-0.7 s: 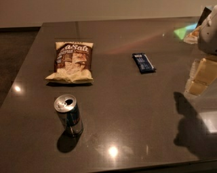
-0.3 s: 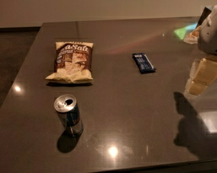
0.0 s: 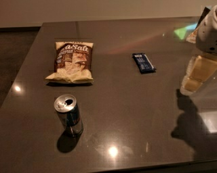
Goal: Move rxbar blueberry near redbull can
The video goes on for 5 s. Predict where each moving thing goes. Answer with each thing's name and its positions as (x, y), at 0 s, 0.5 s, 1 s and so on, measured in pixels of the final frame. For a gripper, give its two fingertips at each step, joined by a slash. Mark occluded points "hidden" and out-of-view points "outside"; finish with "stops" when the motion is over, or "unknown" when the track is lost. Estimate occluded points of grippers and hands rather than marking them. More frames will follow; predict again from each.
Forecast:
dark blue snack bar: (144, 63) (144, 63) (144, 63) (144, 63) (144, 63) (144, 63) (144, 63) (143, 61) (142, 60) (140, 61) (137, 68)
robot gripper: (185, 92)/(188, 39) (172, 81)/(191, 39) (160, 72)/(188, 40) (150, 66)/(181, 43) (140, 66)/(172, 48) (137, 67)/(167, 53) (138, 68)/(164, 57) (142, 68)/(159, 61) (146, 67)/(155, 63) (147, 67)/(151, 64) (146, 72)/(149, 69)

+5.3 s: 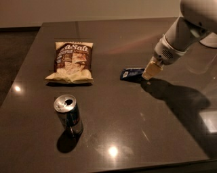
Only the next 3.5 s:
dark blue snack bar: (134, 74) (128, 82) (122, 90) (116, 98) (111, 105) (105, 109) (103, 112) (102, 113)
robot gripper: (145, 78)/(147, 73) (141, 84)/(141, 79) (136, 91)/(135, 84) (132, 97)/(130, 90) (127, 104)/(124, 95) (122, 107)/(119, 99) (120, 111)/(116, 98) (119, 113)/(115, 96)

